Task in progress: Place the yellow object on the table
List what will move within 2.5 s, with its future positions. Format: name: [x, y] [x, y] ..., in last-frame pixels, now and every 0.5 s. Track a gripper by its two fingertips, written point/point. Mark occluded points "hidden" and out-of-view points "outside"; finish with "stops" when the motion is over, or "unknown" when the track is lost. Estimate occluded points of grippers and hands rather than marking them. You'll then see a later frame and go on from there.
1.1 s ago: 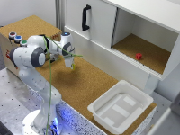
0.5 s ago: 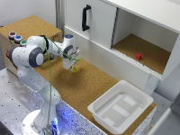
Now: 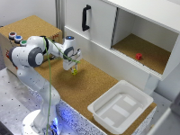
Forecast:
gripper: [73, 68]/[76, 66] [71, 69]/[77, 64] [69, 67]/[75, 61] [71, 67]/[74, 60] [77, 68]/[74, 62] [79, 70]/[72, 65]

